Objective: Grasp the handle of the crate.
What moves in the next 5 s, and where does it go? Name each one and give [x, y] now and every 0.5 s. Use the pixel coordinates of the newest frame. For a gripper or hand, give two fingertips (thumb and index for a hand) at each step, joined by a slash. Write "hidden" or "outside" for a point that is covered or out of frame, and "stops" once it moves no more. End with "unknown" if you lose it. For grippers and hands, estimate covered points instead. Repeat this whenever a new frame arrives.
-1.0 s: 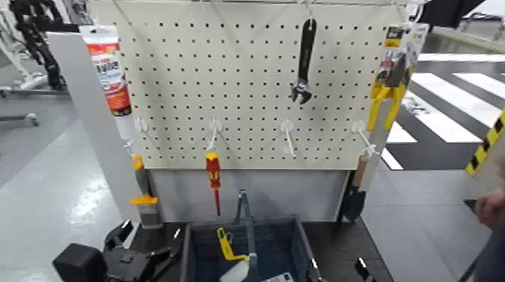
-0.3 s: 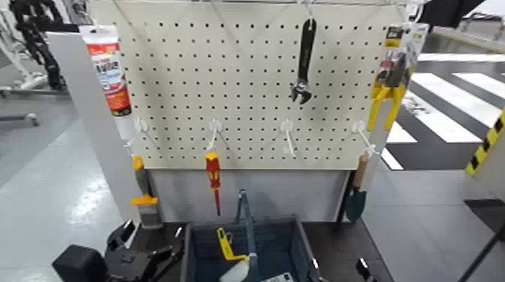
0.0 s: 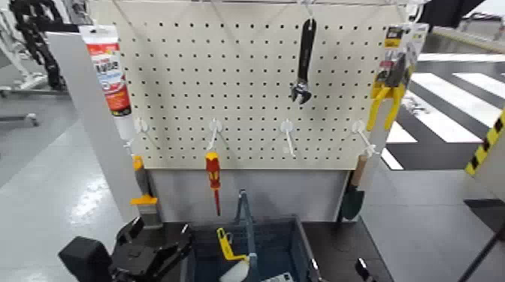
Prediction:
blue-grey crate with handle: [247, 257] [247, 257] [247, 257] [247, 257] [247, 257] [247, 257] [247, 257] [247, 255] [250, 255] [258, 257] [258, 265]
left gripper: [140, 220]/[187, 227] [163, 212]/[203, 218] [184, 218]/[213, 213] [210, 228]/[227, 210] [233, 226]/[238, 203] [239, 231]/[243, 206] [245, 234]/[252, 211] [247, 235]/[255, 216] [251, 238]/[260, 222] [255, 244]/[265, 227] [258, 256]/[267, 240]
human hand: outside outside outside outside outside outside outside [496, 211]/[500, 227] [486, 206]/[491, 220] [485, 208]/[491, 224] [489, 225]/[494, 240]

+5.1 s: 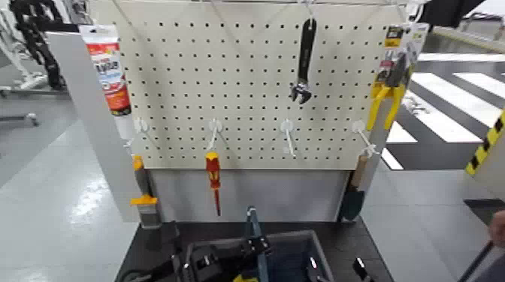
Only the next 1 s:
human hand: [490, 228]/[495, 243] [480, 227]/[485, 242] [469, 226]/[476, 241]

